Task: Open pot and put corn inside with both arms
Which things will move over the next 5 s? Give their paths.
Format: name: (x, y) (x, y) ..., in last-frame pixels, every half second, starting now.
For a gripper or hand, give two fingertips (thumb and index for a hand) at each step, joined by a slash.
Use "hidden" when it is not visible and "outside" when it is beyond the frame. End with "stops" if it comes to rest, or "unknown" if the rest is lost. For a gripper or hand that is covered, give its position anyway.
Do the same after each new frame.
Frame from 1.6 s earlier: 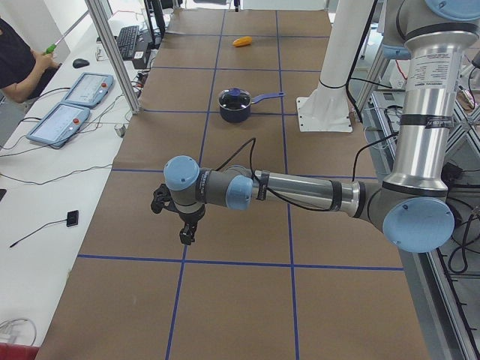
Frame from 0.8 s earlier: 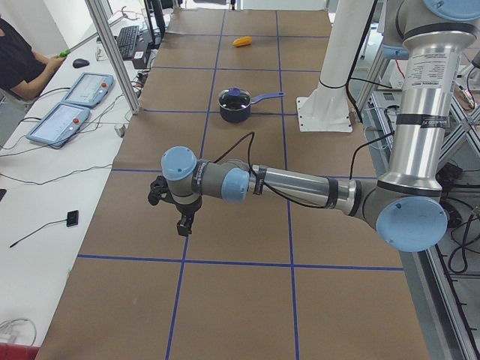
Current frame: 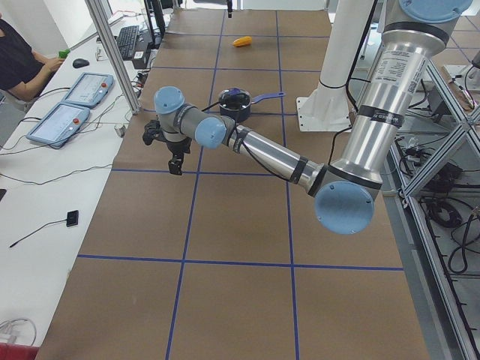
hand on the left: (59, 58)/(64, 61) (56, 62)/(61, 64) (53, 65)/(58, 67) (54, 69)/(58, 70) outside outside outside outside outside outside outside
hand on the right: (55, 63)/(59, 66) (55, 63)/(59, 66) (55, 63)/(59, 66) (57, 58)/(62, 57) (56, 59)/(61, 59) (56, 61)/(60, 63) (55, 63)/(58, 67) stops
robot's left gripper: (179, 174)/(187, 155) (185, 146)/(190, 128) (197, 124)/(199, 108) (208, 113)/(209, 99) (216, 103)/(218, 91) (224, 99)/(225, 87) (229, 97)/(230, 86) (233, 98)/(235, 87) stops
robot's right gripper: (230, 17)/(229, 11) (232, 23)/(231, 17) (235, 27)/(233, 20) (238, 30)/(236, 24) (243, 35)/(240, 29) (248, 36)/(244, 30) stops

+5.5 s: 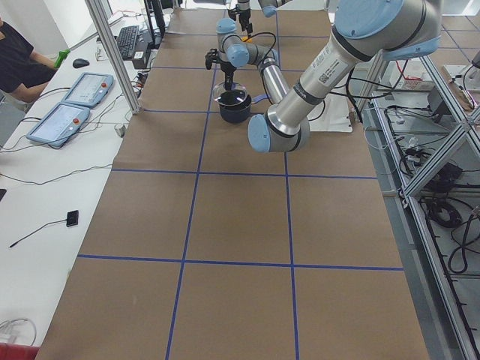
glass lid with blue knob: (229, 93) (223, 98) (215, 106) (214, 108) (213, 112) (212, 122) (211, 133) (213, 149) (215, 166) (218, 178) (220, 184)
yellow corn cob: (242, 41) (242, 41) (242, 41) (242, 41) (241, 42) (238, 43) (235, 45) (236, 57) (239, 71) (240, 81) (238, 91)
robot's left gripper: (229, 94)/(231, 85) (218, 102)/(221, 93) (213, 107)/(217, 98) (212, 108)/(216, 98) (212, 110)/(215, 100) (211, 115)/(215, 106) (210, 131)/(215, 122) (209, 152)/(216, 142) (213, 170)/(220, 160) (215, 184)/(223, 174) (218, 190)/(225, 179)
robot's right gripper: (249, 38)/(244, 31) (248, 40)/(243, 34) (248, 42)/(243, 36) (248, 44)/(244, 39) (246, 43)/(243, 40) (243, 44)/(240, 41) (238, 44)/(236, 41) (240, 61)/(239, 59) (243, 76)/(241, 74) (245, 85)/(242, 82) (244, 86)/(240, 81)

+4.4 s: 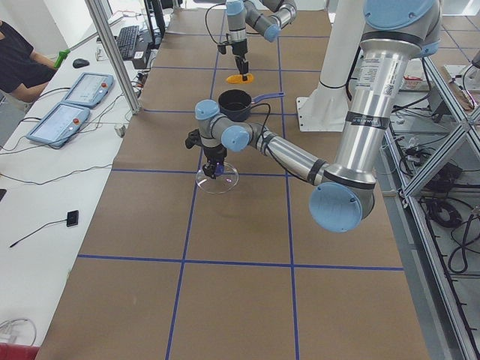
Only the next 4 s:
glass lid with blue knob: (217, 177) (219, 183) (221, 189) (223, 193) stops
yellow corn cob: (240, 79) (238, 89) (237, 98) (235, 106) stops
robot's left gripper: (215, 182)/(222, 172) (218, 190)/(225, 179) (218, 191)/(226, 180) (216, 192)/(225, 176) (200, 196)/(211, 178) (198, 214)/(209, 194) (196, 217)/(207, 197) (196, 218)/(206, 197) (201, 233)/(210, 210)
robot's right gripper: (244, 83)/(242, 81) (244, 86)/(241, 82) (243, 86)/(238, 81) (240, 86)/(236, 80) (227, 77)/(224, 70) (217, 62)/(217, 54) (212, 30)/(212, 21) (223, 16)/(224, 7) (233, 12)/(234, 5)

